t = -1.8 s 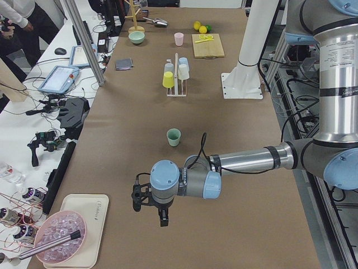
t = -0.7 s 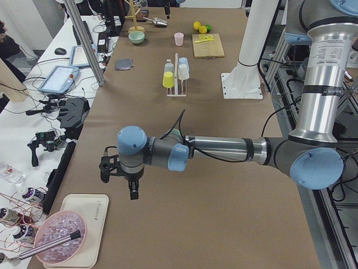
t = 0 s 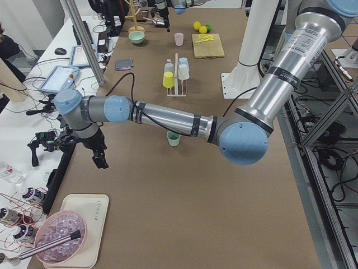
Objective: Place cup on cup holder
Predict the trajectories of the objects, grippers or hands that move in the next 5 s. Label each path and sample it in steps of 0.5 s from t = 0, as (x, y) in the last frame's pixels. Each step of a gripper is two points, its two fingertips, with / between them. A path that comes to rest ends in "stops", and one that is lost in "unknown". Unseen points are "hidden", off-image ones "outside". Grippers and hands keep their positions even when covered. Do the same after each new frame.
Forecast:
robot's left gripper: (106, 168)/(105, 150) (103, 170)/(103, 154) (116, 164)/(117, 150) (126, 150)/(126, 136) (134, 136)/(132, 122) (149, 138)/(147, 125) (158, 142)/(157, 130) (165, 146)/(163, 134) (167, 144)/(166, 132) (171, 143)/(169, 131) (172, 143)/(171, 132)
robot's right gripper: (168, 31)/(168, 26) (169, 34)/(168, 29) (167, 35)/(167, 30) (169, 39)/(169, 33) (173, 41)/(172, 36) (174, 41)/(173, 36) (175, 41)/(174, 35) (176, 41)/(175, 36) (177, 42)/(176, 37) stops

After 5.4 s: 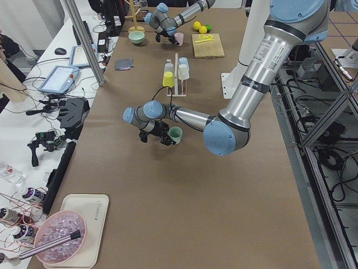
green cup: (175, 136) (177, 136) (173, 137) (156, 135) (137, 131) (118, 128) (116, 104) (121, 72) (132, 49) (158, 50) (166, 52)
pink cup: (179, 39) (180, 39) (180, 39) (176, 39) (172, 38) (168, 38) (165, 37) (162, 35) (159, 33) (154, 29) (155, 30)
robot's left gripper: (175, 143)/(174, 133) (177, 144)/(176, 135) (175, 145)/(173, 136) (159, 148)/(157, 138) (139, 147)/(137, 136) (115, 141)/(115, 129) (97, 110)/(99, 98) (100, 75)/(106, 63) (126, 50)/(133, 40) (152, 54)/(159, 45) (167, 58)/(173, 50)
robot's right gripper: (179, 44)/(178, 39) (180, 43)/(179, 39) (180, 43)/(180, 39) (177, 41)/(176, 38) (172, 44)/(171, 43) (167, 42)/(167, 42) (164, 39)/(164, 41) (161, 37)/(161, 41) (157, 32)/(156, 38) (154, 25)/(149, 33) (154, 21)/(145, 27)

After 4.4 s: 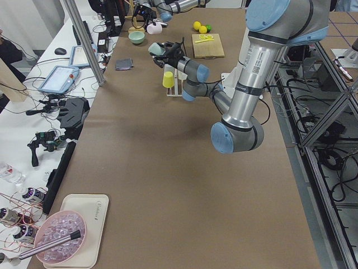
green cup: (157, 50) (165, 52) (174, 54) (177, 57) (174, 61) (174, 62) (175, 62) (177, 63) (178, 63) stops
pink cup: (154, 29) (155, 30) (155, 31) (157, 35) (159, 40) (161, 44) (163, 47) (165, 51) (166, 52) stops
robot's left gripper: (149, 53)/(156, 44) (166, 58)/(172, 49) (172, 59)/(178, 51) (169, 59)/(175, 51) (168, 65)/(172, 57) (168, 63)/(173, 55) (169, 64)/(174, 56) (170, 65)/(175, 57) (172, 66)/(177, 58) stops
robot's right gripper: (154, 26)/(150, 33) (153, 22)/(145, 27) (158, 24)/(148, 28) (161, 32)/(151, 34) (162, 37)/(153, 38) (167, 44)/(157, 45) (170, 47)/(160, 48) (170, 49)/(161, 50) stops

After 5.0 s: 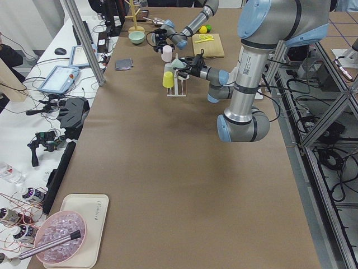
green cup: (179, 64) (181, 70) (183, 76) hidden hidden hidden hidden (183, 78) stops
pink cup: (167, 54) (167, 57) (167, 60) hidden hidden hidden hidden (167, 64) stops
robot's left gripper: (173, 68)/(178, 60) (173, 69)/(179, 59) (168, 65)/(175, 54) (149, 53)/(157, 41) (126, 59)/(134, 48) (106, 89)/(112, 77) (112, 137)/(115, 123) (133, 177)/(135, 161) (157, 205)/(161, 186) (168, 211)/(170, 191) (168, 207)/(169, 187)
robot's right gripper: (172, 51)/(163, 52) (172, 51)/(162, 52) (172, 51)/(162, 53) (173, 50)/(160, 52) (170, 47)/(157, 49) (162, 36)/(149, 41) (154, 33)/(147, 42) (157, 38)/(156, 47) (166, 43)/(169, 47) (175, 44)/(179, 43) (176, 39)/(174, 36)

